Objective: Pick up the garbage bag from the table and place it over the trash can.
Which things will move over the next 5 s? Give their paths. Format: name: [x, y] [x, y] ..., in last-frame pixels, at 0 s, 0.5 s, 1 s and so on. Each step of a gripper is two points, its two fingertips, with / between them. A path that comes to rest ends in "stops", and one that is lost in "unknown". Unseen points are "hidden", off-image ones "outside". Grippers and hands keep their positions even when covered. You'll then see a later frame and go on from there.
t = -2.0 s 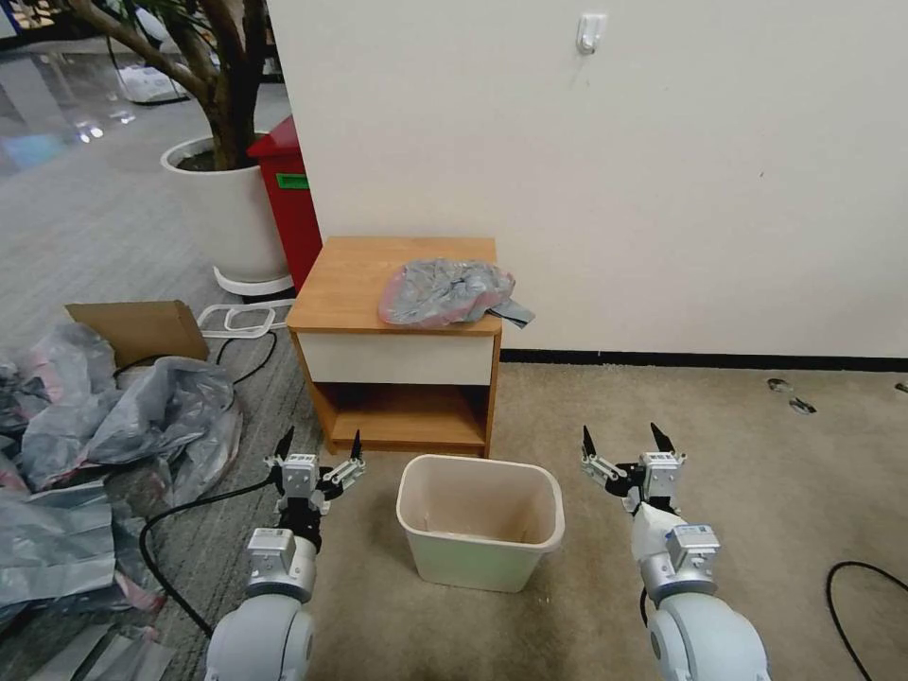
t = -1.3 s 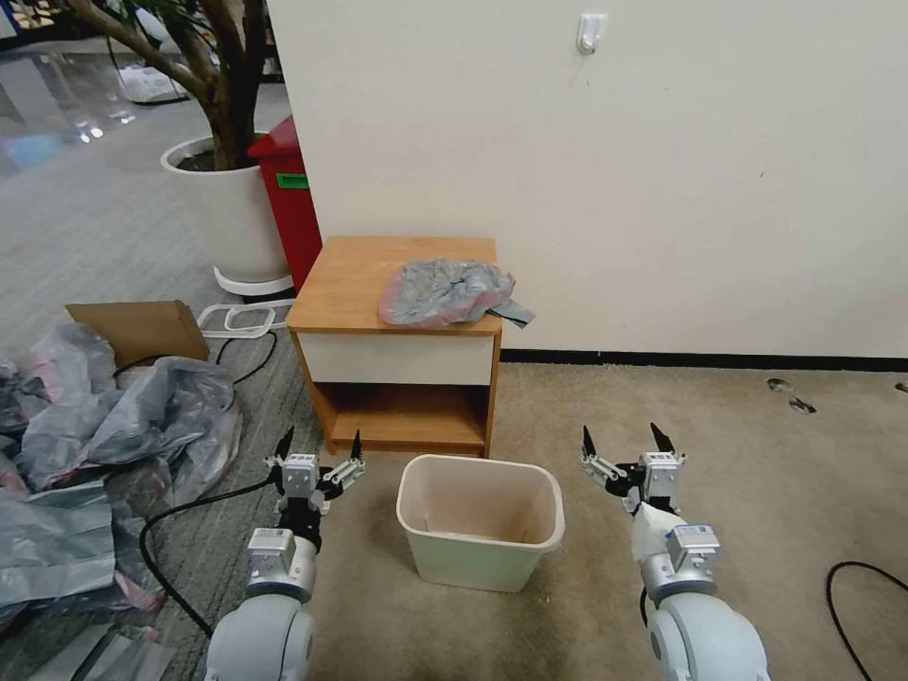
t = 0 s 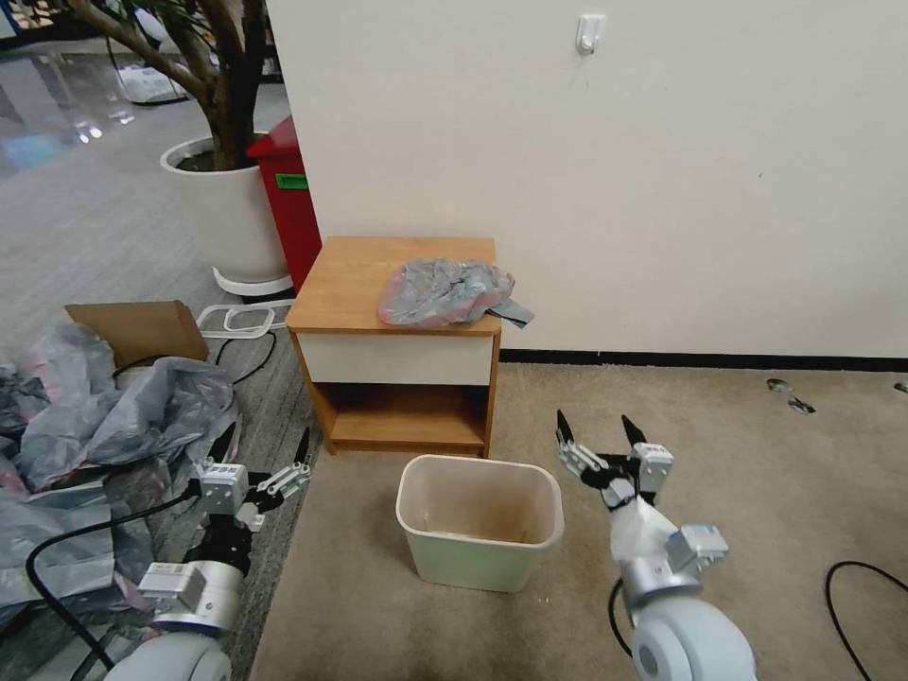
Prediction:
gray garbage bag: [448, 292] [448, 292] [448, 292] [448, 292] [448, 292] [448, 293] [444, 300] [431, 342] [422, 470] [419, 500] [417, 501]
robot's left gripper: [236, 424]/[309, 428] [227, 422]/[304, 427] [219, 432]/[298, 436] [212, 443]/[291, 445] [213, 445]/[293, 446] [214, 445]/[293, 446] [215, 445]/[294, 446] [221, 444]/[299, 445] [222, 445]/[299, 446] [225, 440]/[302, 441] [286, 443]/[351, 452]
robot's right gripper: [623, 419]/[561, 414] [544, 368]/[518, 337] [520, 340]/[501, 306] [529, 328]/[513, 295] [522, 325]/[509, 294] [517, 314]/[512, 303] [516, 307]/[516, 307] [496, 341]/[496, 341] [491, 459]/[491, 459] [498, 485]/[497, 485] [526, 470]/[501, 464]

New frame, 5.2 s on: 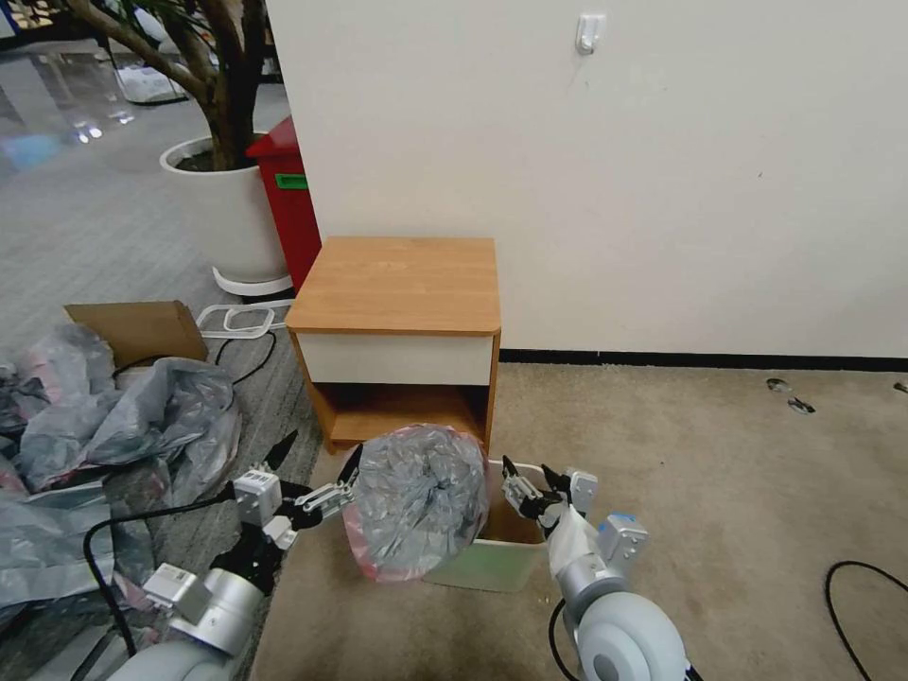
gray garbage bag: [416, 501] [416, 501] [416, 501] [419, 499] [428, 496] [437, 494] [419, 485] [401, 477] [395, 479] [393, 483] [389, 490]
cream plastic trash can: [480, 521] [480, 521] [480, 521] [479, 521] [478, 521] [477, 521] [456, 505] [435, 488] [430, 491] [428, 495] [422, 497]
robot's left gripper: [299, 431]/[363, 444] [336, 466]/[392, 476] [358, 474]/[412, 478] [363, 471]/[411, 472] [383, 480]/[424, 483] [405, 484]/[417, 484] [400, 478]/[400, 478] [359, 444]/[360, 444] [359, 445]/[359, 445] [353, 449]/[353, 449] [350, 451]/[351, 451]
robot's right gripper: [545, 468]/[506, 459] [582, 439]/[528, 423] [598, 455]/[543, 438] [619, 456]/[562, 437] [631, 458]/[573, 438] [631, 459]/[572, 439] [621, 451]/[563, 432] [479, 476]/[419, 489] [470, 470]/[415, 477] [446, 467]/[413, 470] [433, 468]/[428, 468]

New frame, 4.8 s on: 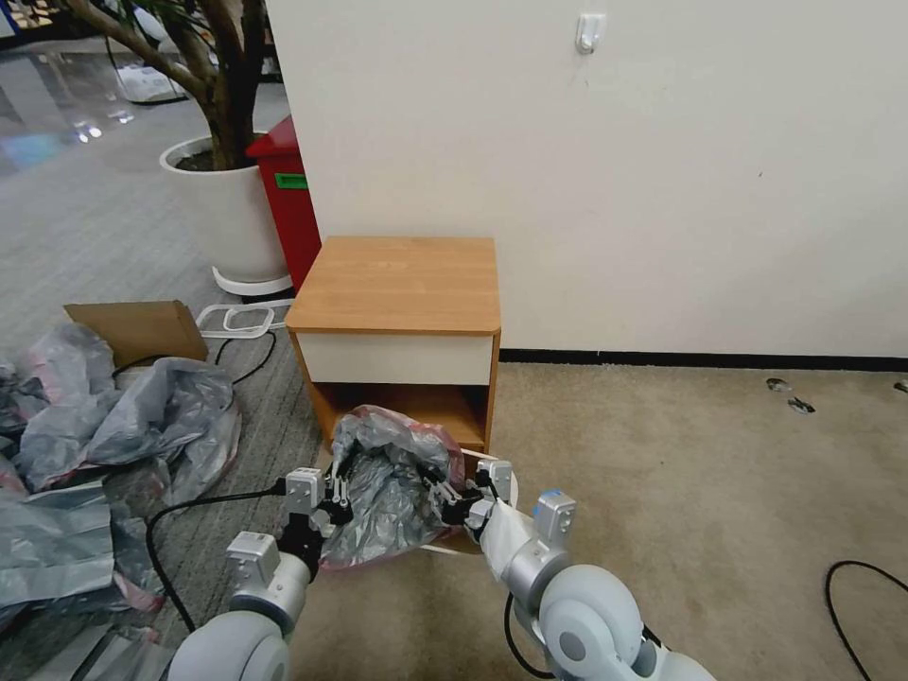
gray garbage bag: [392, 485] [386, 498] [414, 486] [432, 471] [430, 467] [424, 466] [415, 455] [405, 442] [407, 444] [409, 449] [409, 452]
cream plastic trash can: [426, 497] [416, 497] [424, 507] [423, 495] [420, 483] [416, 471] [405, 456] [395, 443] [397, 445] stops
robot's left gripper: [352, 450]/[353, 450] [345, 452]/[346, 452] [351, 450]/[352, 450] [352, 440]/[353, 440] [353, 429]/[354, 429] [345, 441]/[345, 441] [331, 443]/[332, 443] [317, 439]/[317, 438] [323, 446]/[323, 446] stops
robot's right gripper: [437, 468]/[421, 469] [427, 467]/[427, 468] [466, 443]/[466, 443] [514, 445]/[514, 445] [532, 467]/[525, 469] [563, 463]/[528, 472] [592, 460]/[538, 448] [544, 469]/[516, 441] [517, 454]/[501, 422] [502, 445]/[489, 420] [494, 431]/[490, 425]

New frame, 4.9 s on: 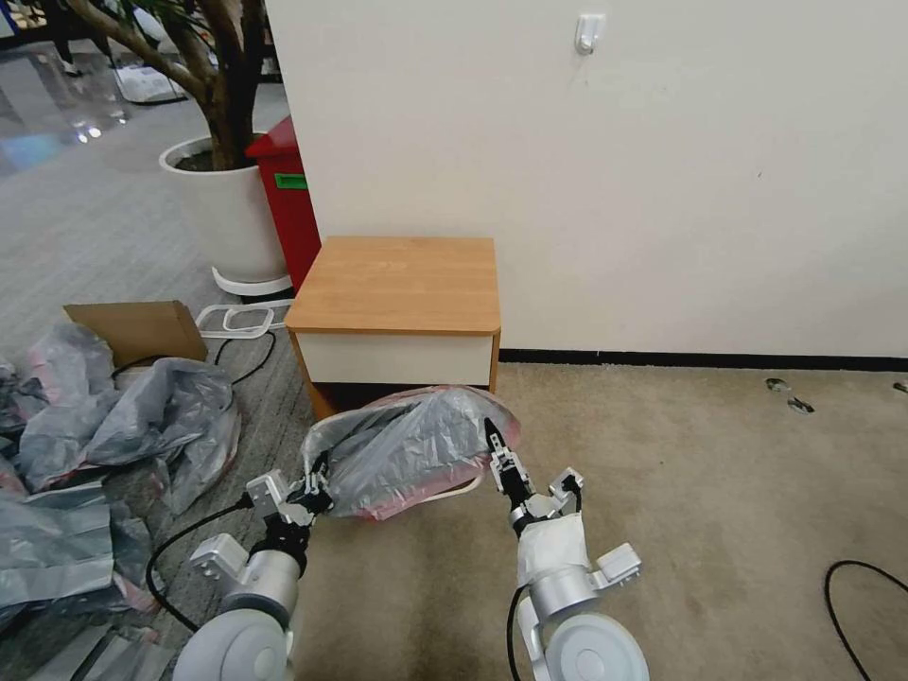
robot's left gripper: [325, 450]/[325, 450] [322, 452]/[322, 452] [316, 449]/[316, 449] [332, 445]/[333, 445] [324, 449]/[324, 449] [341, 453]/[341, 453] [344, 456]/[345, 456] [345, 458]/[345, 458] [357, 454]/[357, 454] [344, 452]/[344, 452] [304, 458]/[305, 458]
robot's right gripper: [495, 435]/[488, 424] [495, 425]/[495, 425] [489, 444]/[489, 444] [502, 459]/[502, 459] [534, 465]/[515, 461] [554, 455]/[516, 438] [543, 448]/[506, 435] [537, 432]/[522, 426] [538, 433]/[537, 433] [549, 435]/[534, 432] [579, 397]/[528, 398]

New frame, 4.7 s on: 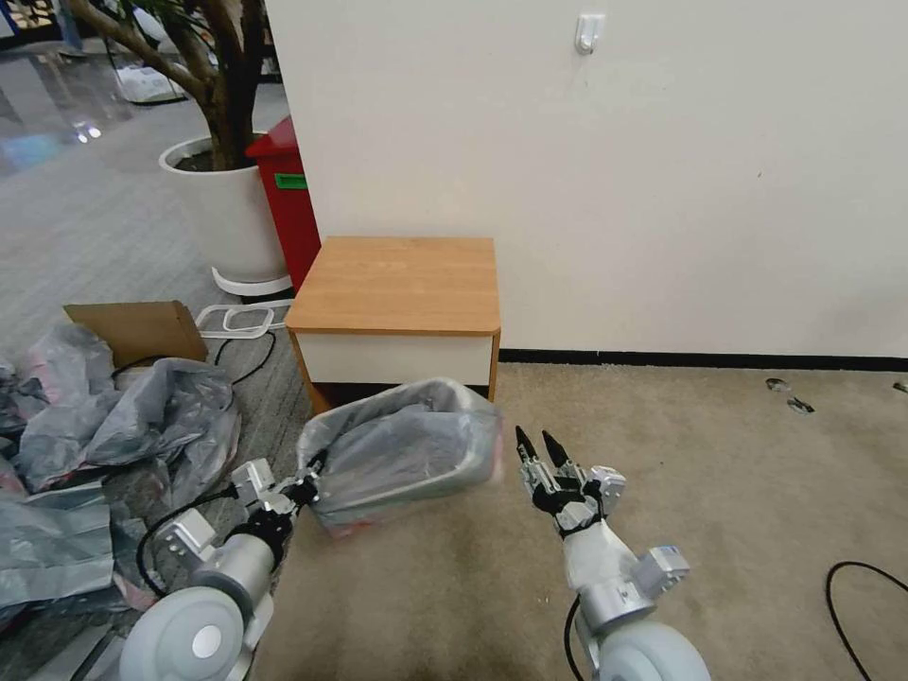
gray garbage bag: [402, 453] [400, 470] [398, 488] [400, 498] [406, 501] [413, 501] [420, 506] [428, 515] [445, 539] stops
cream plastic trash can: [399, 451] [399, 470] [399, 489] [401, 500] [407, 504] [414, 504] [421, 509] [428, 519] [445, 545] stops
robot's left gripper: [323, 451]/[323, 451] [315, 456]/[316, 456] [331, 458]/[332, 458] [329, 465]/[330, 465] [334, 467]/[335, 467] [341, 468]/[342, 468] [336, 471]/[336, 471] [351, 495]/[351, 495] [375, 519]/[376, 519] [367, 527]/[367, 527] [370, 520]/[371, 520]
robot's right gripper: [546, 436]/[519, 432] [543, 375]/[483, 405] [428, 453]/[414, 472] [405, 486]/[405, 487] [399, 494]/[399, 495] [402, 496]/[402, 497] [397, 501]/[397, 501] [415, 435]/[412, 438] [513, 394]/[474, 407] [516, 397]/[456, 415] [514, 397]/[453, 415]

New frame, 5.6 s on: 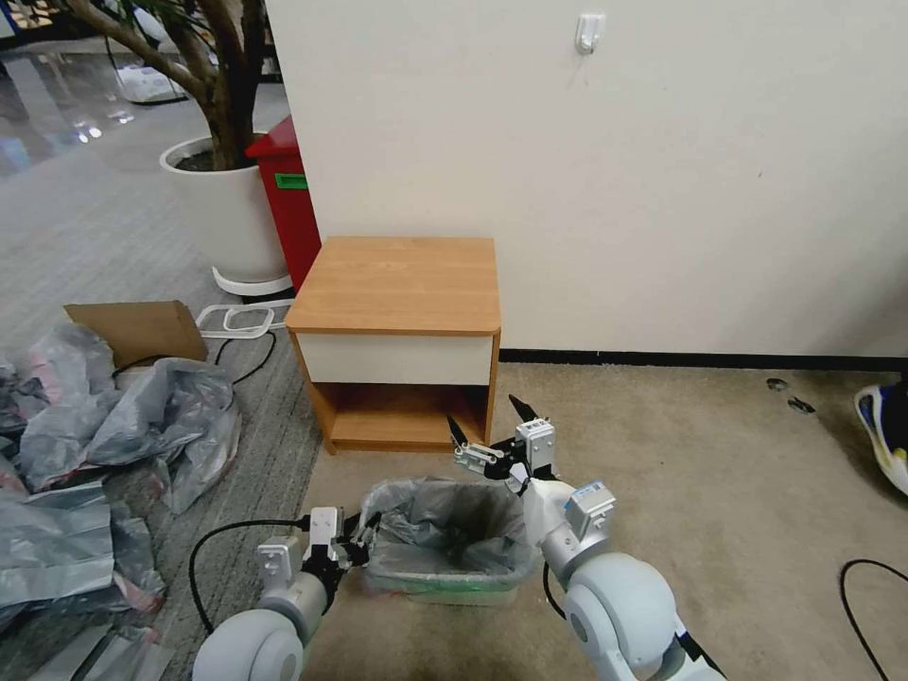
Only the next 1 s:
robot's left gripper: [360, 514]/[382, 513] [345, 492]/[395, 492] [310, 450]/[369, 455]
robot's right gripper: [511, 399]/[450, 418] [512, 402]/[451, 419] [574, 447]/[512, 453]

